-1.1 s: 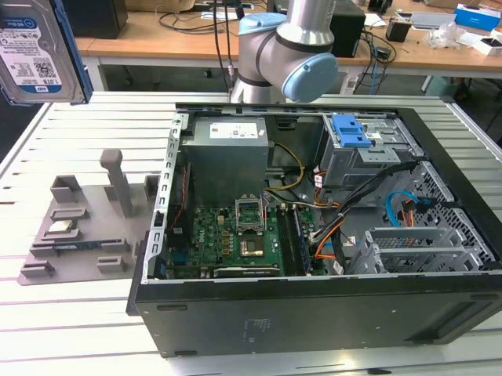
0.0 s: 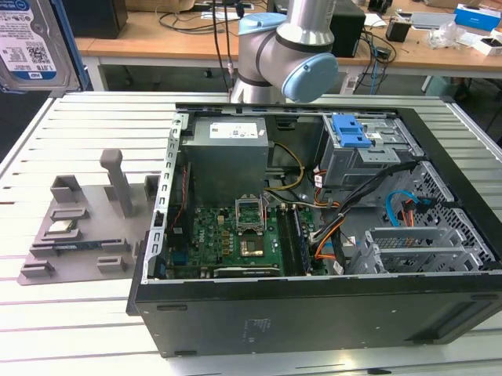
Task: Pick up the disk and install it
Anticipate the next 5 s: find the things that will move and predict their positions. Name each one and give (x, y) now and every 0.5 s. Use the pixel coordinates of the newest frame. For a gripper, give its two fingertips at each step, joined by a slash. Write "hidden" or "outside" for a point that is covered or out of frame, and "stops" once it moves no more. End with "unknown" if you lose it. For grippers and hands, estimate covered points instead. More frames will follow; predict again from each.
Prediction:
hard disk in blue caddy: (25, 35) (29, 35) (32, 35) (36, 35) (40, 35) (49, 35) (57, 35) (65, 35) (72, 35) (80, 35) (89, 35)
black robot gripper: outside outside outside outside (6, 9)/(14, 2) (15, 9)/(24, 2) (25, 9)/(33, 2) (34, 9)/(42, 2) (42, 9)/(50, 2) (52, 10)/(59, 2) (63, 10)/(69, 2)

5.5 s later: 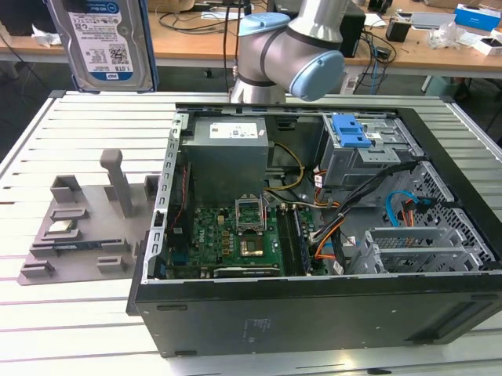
hard disk in blue caddy: (101, 35) (109, 36) (117, 36) (126, 36) (134, 36) (142, 36) (150, 36) (159, 36) (207, 37) (227, 38) (237, 38)
black robot gripper: (76, 11)/(82, 2) (84, 11)/(90, 2) (93, 12)/(99, 2) (103, 12)/(108, 2) (112, 13)/(117, 3) (122, 13)/(126, 3) (131, 13)/(135, 3) (141, 13)/(145, 3) (192, 15)/(194, 4) (213, 15)/(214, 4) (223, 16)/(224, 5)

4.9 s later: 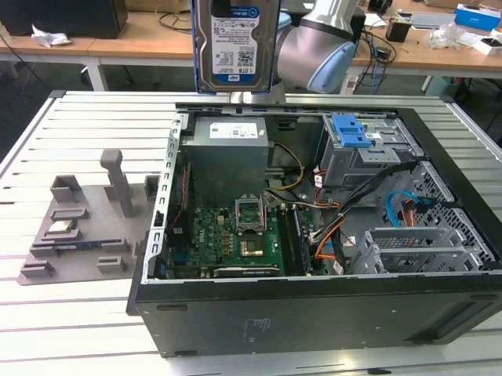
hard disk in blue caddy: (235, 38) (244, 38) (253, 38) (254, 41) (255, 46) (256, 48) (257, 51) (257, 53) (258, 56) (258, 59) (258, 61)
black robot gripper: (221, 16)/(222, 5) (231, 16)/(231, 5) (240, 16)/(240, 5) (241, 20)/(241, 9) (242, 24)/(242, 12) (242, 27)/(242, 15) (242, 30)/(242, 18) (243, 33)/(243, 21) (243, 35)/(243, 23) (243, 38)/(243, 26) (243, 41)/(243, 28)

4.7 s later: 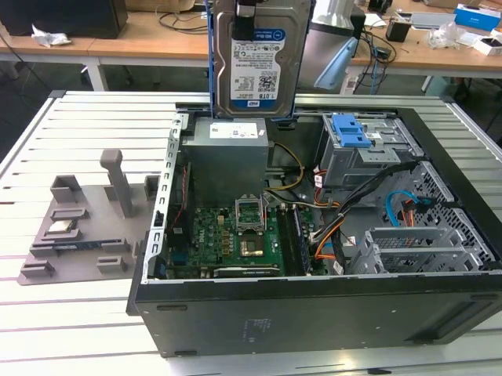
hard disk in blue caddy: (258, 60) (258, 62) (259, 65) (259, 67) (259, 70) (260, 73) (261, 77) (262, 81) (263, 86) (263, 91) (264, 96)
black robot gripper: (243, 39)/(243, 27) (244, 42)/(243, 29) (244, 45)/(244, 32) (244, 47)/(244, 34) (245, 50)/(244, 37) (245, 54)/(244, 40) (246, 58)/(245, 44) (246, 63)/(245, 49) (247, 68)/(246, 53) (247, 73)/(246, 58) (247, 79)/(247, 63)

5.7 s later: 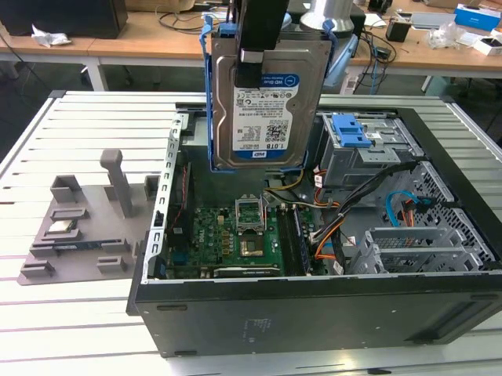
hard disk in blue caddy: (265, 103) (267, 111) (269, 120) (271, 131) (273, 140) (275, 148) (277, 157) (280, 159) (288, 159) (306, 159) (323, 159)
black robot gripper: (248, 86)/(247, 70) (249, 96)/(248, 79) (250, 106)/(250, 88) (252, 117)/(251, 100) (253, 128)/(252, 109) (254, 137)/(253, 118) (255, 147)/(253, 127) (259, 149)/(257, 129) (267, 150)/(265, 129) (287, 150)/(283, 129) (306, 150)/(301, 129)

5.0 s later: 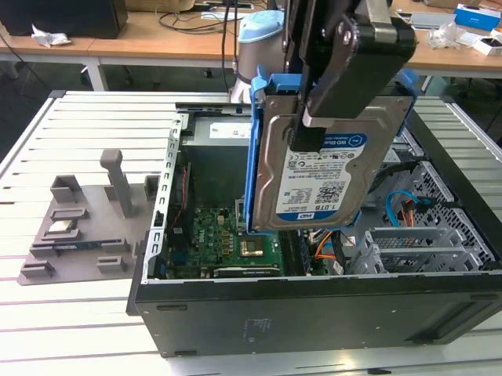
hard disk in blue caddy: (323, 159) (337, 159) (351, 159) (365, 160) (378, 160) (391, 160) (404, 160) (418, 160) (433, 160) (447, 160) (462, 161)
black robot gripper: (306, 150)/(301, 129) (320, 150)/(315, 130) (336, 151)/(329, 130) (351, 151)/(344, 131) (366, 151)/(357, 131) (381, 152)/(371, 131) (396, 152)/(385, 132) (412, 152)/(399, 132) (428, 152)/(414, 132) (444, 153)/(429, 132) (460, 153)/(443, 132)

